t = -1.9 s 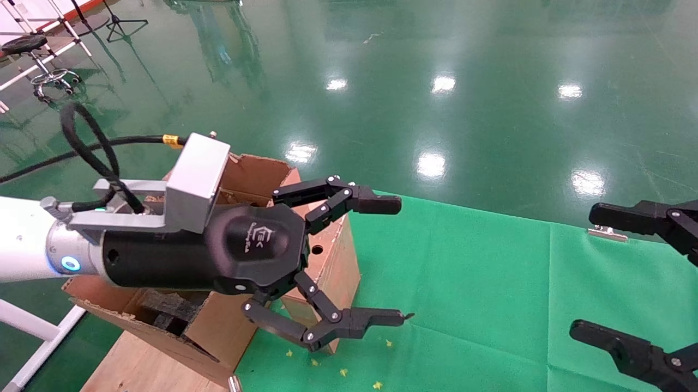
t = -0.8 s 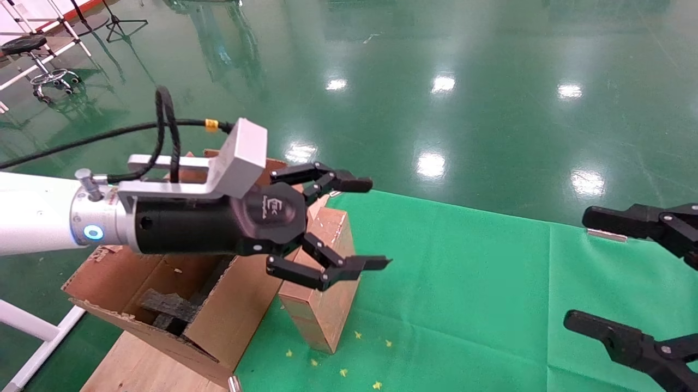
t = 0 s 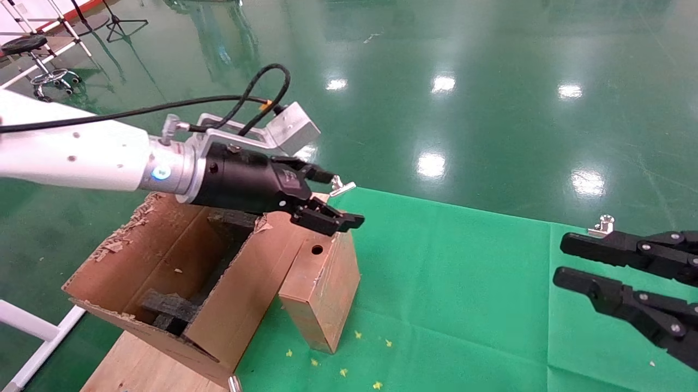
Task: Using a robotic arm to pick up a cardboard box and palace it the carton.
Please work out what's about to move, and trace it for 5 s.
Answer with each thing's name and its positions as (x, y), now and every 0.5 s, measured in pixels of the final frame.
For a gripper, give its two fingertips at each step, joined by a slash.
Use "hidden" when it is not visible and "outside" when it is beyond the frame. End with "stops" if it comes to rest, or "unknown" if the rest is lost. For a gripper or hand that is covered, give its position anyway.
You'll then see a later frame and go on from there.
small brown cardboard box: (321, 279) (321, 279) (321, 279) (321, 279) (321, 279) (310, 258) (269, 238) (214, 227) (159, 217) (161, 232) (166, 242)
robot's left gripper: (356, 225)/(337, 186) (342, 225)/(312, 201) (354, 249)/(322, 226) (351, 250)/(321, 226) (351, 251)/(324, 230) (343, 238)/(326, 226) (291, 112)/(279, 106) (187, 112)/(175, 104) (156, 174)/(146, 167) (168, 196)/(159, 189) (173, 219)/(164, 212)
robot's right gripper: (670, 316)/(677, 270) (667, 297)/(669, 285) (668, 294)/(669, 288) (668, 294)/(669, 288) (668, 304)/(672, 279) (678, 333)/(688, 260) (696, 359)/outside outside stops

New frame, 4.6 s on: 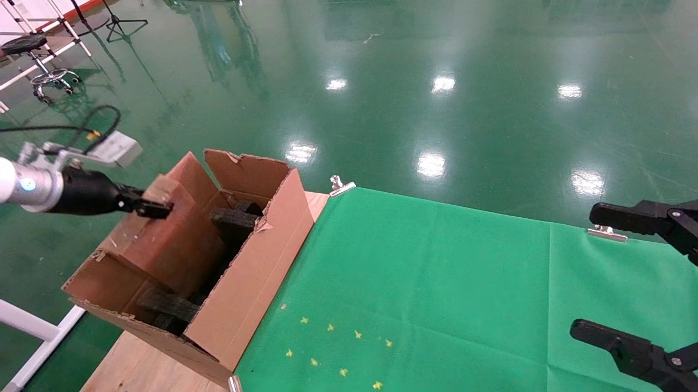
small brown cardboard box: (164, 236) (166, 243) (169, 249) (193, 274) (203, 284) stops
robot's left gripper: (171, 201)/(161, 195) (173, 220)/(164, 214) (176, 221)/(166, 214) (180, 218)/(164, 207) (208, 172)/(185, 153) (218, 156)/(195, 132) (257, 152)/(235, 124) (307, 165)/(289, 128) (353, 204)/(341, 150) (392, 287)/(390, 202) (400, 324)/(402, 222)

